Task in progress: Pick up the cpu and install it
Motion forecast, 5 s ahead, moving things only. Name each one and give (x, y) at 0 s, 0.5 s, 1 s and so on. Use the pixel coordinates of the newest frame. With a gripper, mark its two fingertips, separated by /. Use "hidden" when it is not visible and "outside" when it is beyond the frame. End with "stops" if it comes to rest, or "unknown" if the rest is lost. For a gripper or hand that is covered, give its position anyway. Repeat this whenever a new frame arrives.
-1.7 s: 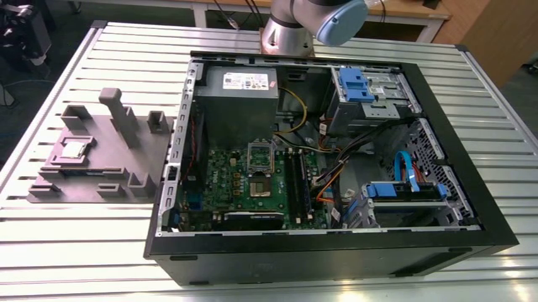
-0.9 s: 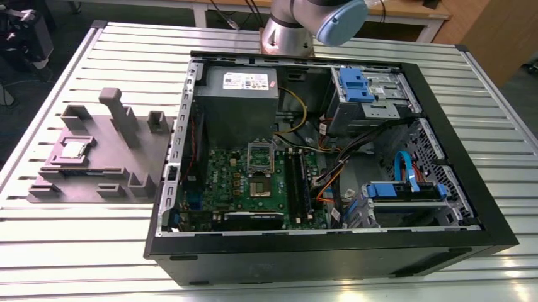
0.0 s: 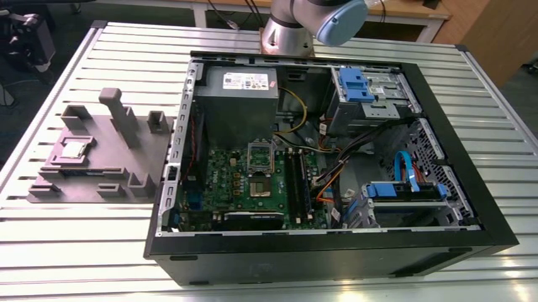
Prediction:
gripper: (49, 88)/(15, 88) (51, 90)/(16, 91) (52, 93)/(18, 93) (53, 94)/(20, 94) (54, 95)/(21, 95) (55, 97)/(22, 97) (56, 98)/(23, 98) (56, 98)/(23, 99) stops

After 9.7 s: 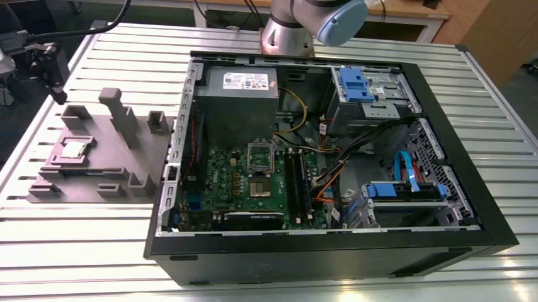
gripper: (64, 107)/(32, 108) (64, 108)/(32, 108) (64, 108)/(33, 109) (65, 109)/(33, 109) (65, 110)/(34, 110) (66, 110)/(34, 111) (67, 112)/(36, 112) (68, 114)/(37, 114) stops

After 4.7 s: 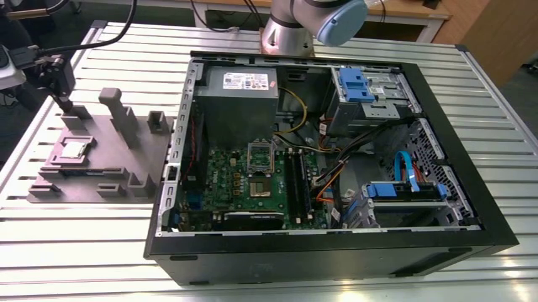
gripper: (70, 116)/(39, 116) (70, 117)/(39, 117) (71, 117)/(40, 118) (74, 121)/(43, 122) (74, 121)/(43, 122) (74, 121)/(43, 122) (74, 122)/(43, 123) (75, 124)/(45, 125) (76, 128)/(46, 129) stops

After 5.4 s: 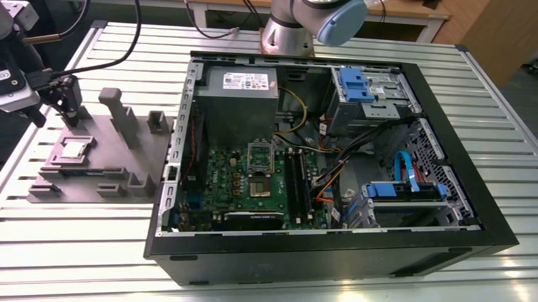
gripper: (76, 130)/(47, 131) (74, 131)/(45, 132) (75, 134)/(46, 135) (77, 138)/(49, 137) (78, 142)/(50, 142) (80, 146)/(53, 145) (83, 149)/(56, 148) (86, 151)/(59, 151) (87, 153)/(60, 152) stops

